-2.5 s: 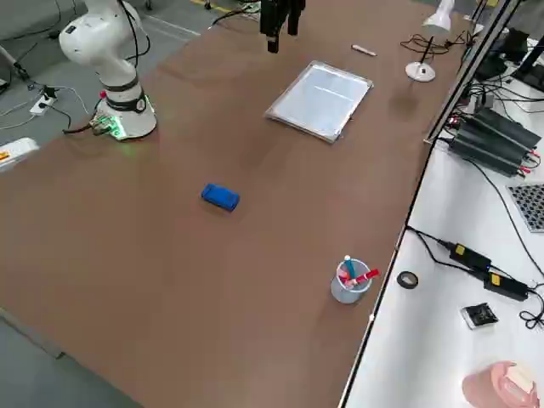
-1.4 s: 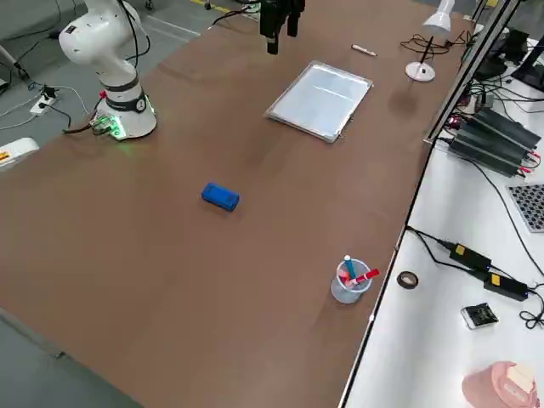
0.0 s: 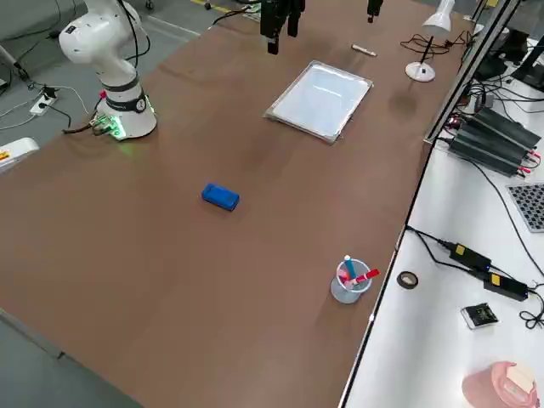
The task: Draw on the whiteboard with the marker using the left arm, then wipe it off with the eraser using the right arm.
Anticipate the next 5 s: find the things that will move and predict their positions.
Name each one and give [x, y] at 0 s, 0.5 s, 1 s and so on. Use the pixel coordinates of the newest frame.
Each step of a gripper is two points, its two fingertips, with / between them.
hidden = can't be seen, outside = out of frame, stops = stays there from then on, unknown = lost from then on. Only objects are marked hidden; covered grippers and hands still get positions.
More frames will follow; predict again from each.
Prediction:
robot's left gripper: [370, 22]/[376, 16] [366, 37]/[371, 32] [364, 42]/[368, 37] [361, 44]/[366, 39] [358, 47]/[362, 43] [356, 48]/[360, 45] [356, 49]/[359, 46] [356, 49]/[358, 48] [357, 48]/[358, 47] [359, 44]/[360, 43] [347, 43]/[347, 42]

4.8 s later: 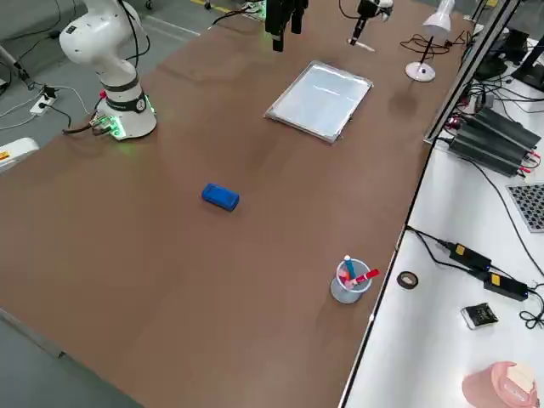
white marker: [361, 45] [349, 50] [336, 56] [328, 64] [322, 76] [315, 87] [316, 90] [317, 93] [321, 93] [325, 93] [326, 92]
robot's left gripper: [352, 44]/[352, 43] [343, 45]/[342, 44] [334, 51]/[331, 50] [328, 56]/[325, 55] [324, 69]/[320, 68] [319, 79]/[315, 77] [319, 84]/[315, 83] [320, 86]/[317, 85] [326, 87]/[323, 85] stops

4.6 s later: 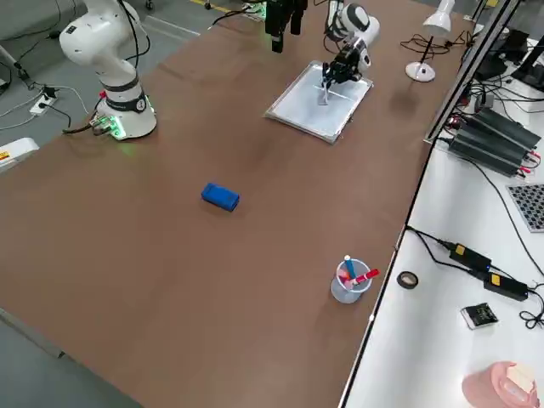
white marker: [326, 93] [326, 91] [326, 90] [331, 89] [338, 84] [345, 74] [353, 63] [364, 54] [375, 44] stops
robot's left gripper: [328, 87]/[325, 85] [327, 84]/[324, 83] [329, 84]/[326, 82] [334, 84]/[331, 83] [340, 82]/[336, 80] [345, 70]/[342, 68] [352, 55]/[350, 54] [362, 44]/[361, 42] [370, 38]/[371, 36] [371, 37]/[373, 35] [366, 38]/[367, 36]
robot's right gripper: [277, 51]/[294, 35] [277, 51]/[294, 35] [277, 52]/[294, 35] [277, 52]/[293, 35] [276, 52]/[293, 35] [276, 53]/[292, 37] [272, 63]/[285, 45] [262, 78]/[271, 58] [252, 99]/[258, 76] [239, 129]/[247, 104] [225, 161]/[237, 136]

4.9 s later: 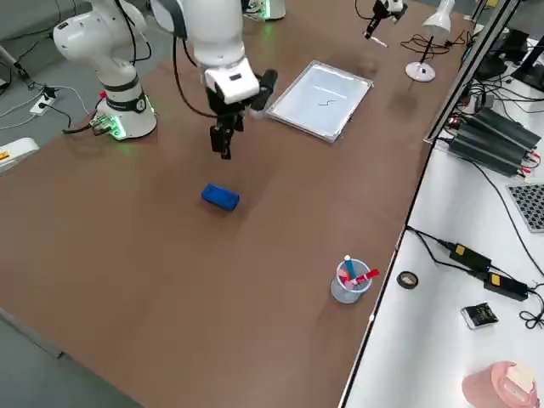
white marker: [376, 40] [366, 43] [365, 44] stops
robot's left gripper: [367, 38]/[368, 36] [359, 42]/[360, 40] [353, 45]/[354, 44] [352, 47]/[356, 42] [353, 47]/[359, 38] [362, 44]/[369, 35] [388, 17]/[394, 7] outside outside outside outside
robot's right gripper: [227, 157]/[239, 131] [224, 169]/[236, 144] [225, 184]/[236, 160] [228, 197]/[237, 174] [222, 209]/[232, 187] [217, 211]/[229, 189] [217, 211]/[229, 190] [218, 210]/[230, 189] [218, 208]/[231, 187] stops

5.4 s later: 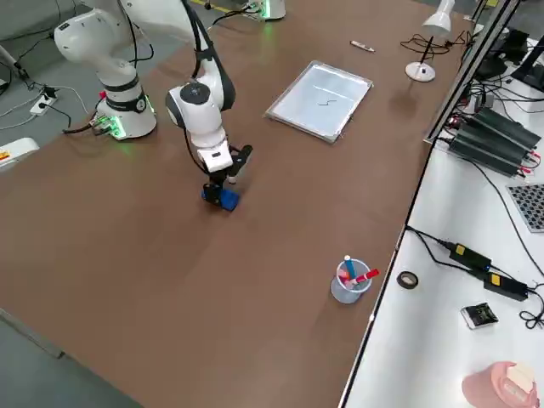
blue eraser: [220, 197] [220, 197] [220, 197] [222, 195] [234, 186] [245, 176] [266, 153] [286, 127] [300, 104] [308, 95] [311, 98]
robot's right gripper: [219, 203]/[232, 184] [217, 205]/[230, 185] [217, 206]/[230, 187] [220, 205]/[228, 192] [221, 203]/[229, 192] [240, 188]/[247, 177] [267, 160]/[274, 149] [290, 129]/[297, 119] [302, 106]/[310, 96] [308, 100]/[316, 90] [311, 107]/[319, 99]

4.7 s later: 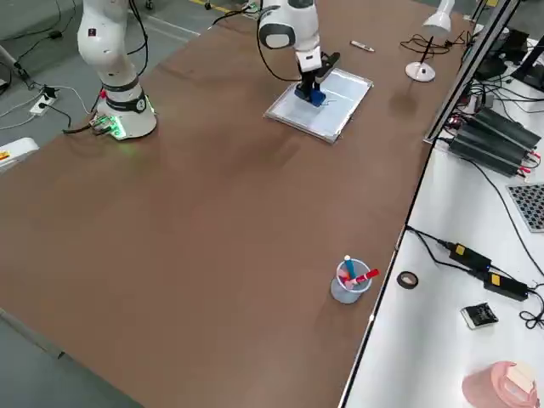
blue eraser: [310, 95] [311, 100] [312, 105] [314, 104] [317, 101] [320, 99] [322, 95] [324, 91] stops
robot's right gripper: [309, 102]/[317, 93] [312, 110]/[320, 102] [312, 111]/[319, 104] [311, 114]/[319, 106] [314, 111]/[322, 103] [319, 105]/[327, 97] [323, 101]/[331, 93] [326, 95]/[334, 88] [326, 94]/[334, 86] [326, 99]/[334, 93] [328, 95]/[337, 88]

